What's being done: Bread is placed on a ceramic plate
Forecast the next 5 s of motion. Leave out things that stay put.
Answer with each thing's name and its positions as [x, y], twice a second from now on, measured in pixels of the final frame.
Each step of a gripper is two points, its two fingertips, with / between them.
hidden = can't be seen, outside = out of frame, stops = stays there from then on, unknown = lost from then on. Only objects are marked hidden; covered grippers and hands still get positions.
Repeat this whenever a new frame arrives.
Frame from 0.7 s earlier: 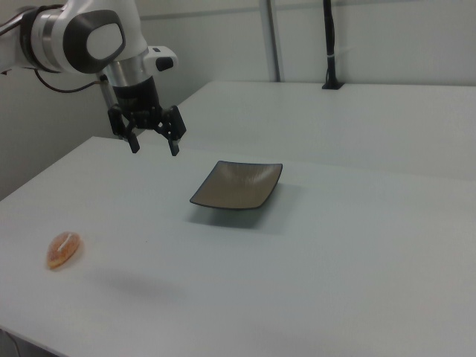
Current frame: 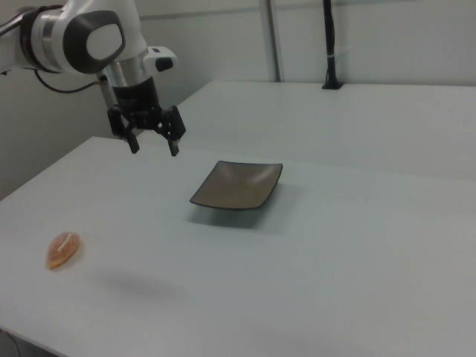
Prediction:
gripper: [175, 154]/[139, 152] [170, 152]/[133, 150] [133, 142]/[97, 140] [81, 144]/[46, 144] [38, 163]/[1, 165] [43, 188]/[8, 190] [52, 210]/[19, 209] [61, 231]/[30, 230] [70, 242]/[40, 242] [73, 248]/[43, 247] [69, 253]/[52, 252]

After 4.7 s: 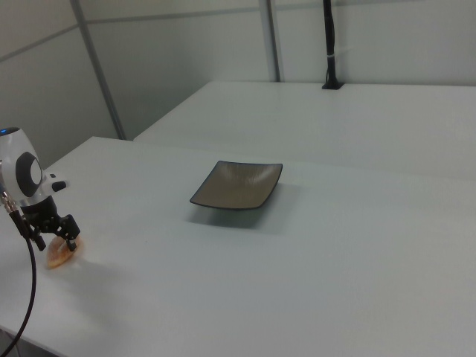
small bread roll: [63, 250] [67, 236] [71, 222] [78, 208] [125, 190] [173, 173] [216, 159] [228, 171] [240, 183] [245, 188] [245, 188]
gripper: [73, 249]/[44, 249] [67, 253]/[54, 252] [67, 247]/[60, 246] [79, 212]/[71, 211] [122, 170]/[114, 170] [174, 163]/[165, 163] [224, 163]/[216, 163] [245, 181]/[236, 182] [253, 189]/[235, 191] [256, 175]/[228, 180] [231, 141]/[200, 144]

